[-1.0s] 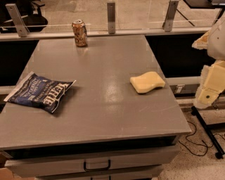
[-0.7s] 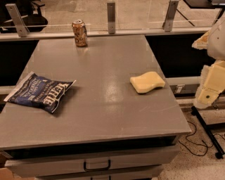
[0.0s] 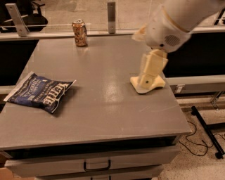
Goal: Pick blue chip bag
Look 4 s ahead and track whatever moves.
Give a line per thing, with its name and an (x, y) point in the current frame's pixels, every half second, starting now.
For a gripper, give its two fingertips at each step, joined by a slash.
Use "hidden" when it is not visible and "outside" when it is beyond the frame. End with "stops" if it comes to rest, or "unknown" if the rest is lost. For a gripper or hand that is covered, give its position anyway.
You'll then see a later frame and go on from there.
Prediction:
blue chip bag: (39, 92) (39, 92) (39, 92) (39, 92) (39, 92) (39, 92) (37, 91) (36, 86) (35, 73)
robot gripper: (141, 91)/(133, 37) (100, 87)/(91, 34) (98, 85)/(89, 33) (79, 92)/(73, 44) (61, 99)/(57, 56) (48, 104)/(47, 68) (46, 104)/(46, 77) (44, 96)/(45, 79) (43, 80)/(44, 71)

